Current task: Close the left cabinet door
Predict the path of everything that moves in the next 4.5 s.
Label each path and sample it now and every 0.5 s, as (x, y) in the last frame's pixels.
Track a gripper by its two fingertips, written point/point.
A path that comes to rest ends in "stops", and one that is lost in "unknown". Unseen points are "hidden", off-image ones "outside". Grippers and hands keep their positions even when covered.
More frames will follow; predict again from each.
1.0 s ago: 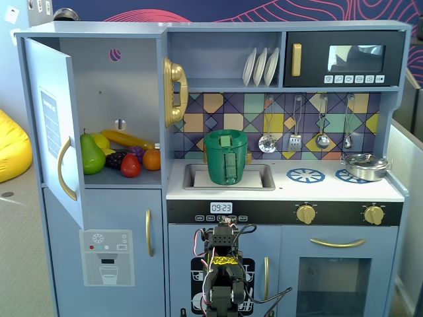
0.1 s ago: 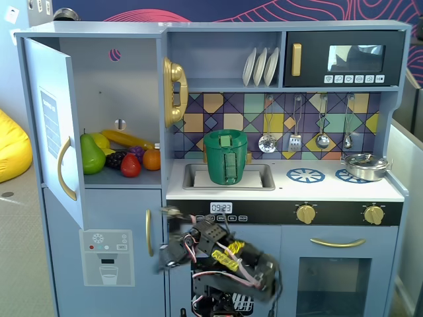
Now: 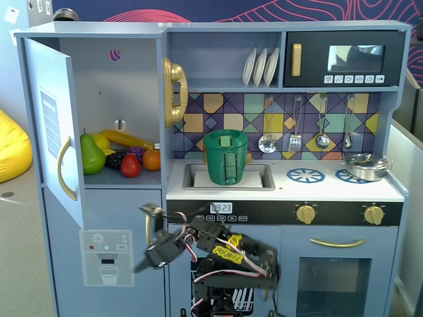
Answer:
blue cabinet door with gold handle: (54, 129) (54, 129) (57, 128) (68, 125) (80, 122) (88, 118) (96, 113) stops
black robot gripper: (133, 272)/(135, 265) (64, 267)/(66, 258) (29, 256)/(31, 246) (51, 232)/(52, 221) (73, 209)/(73, 197) (98, 204)/(101, 193) (123, 198)/(128, 190) (198, 227)/(199, 219) (224, 258)/(224, 251) (224, 256)/(224, 250)

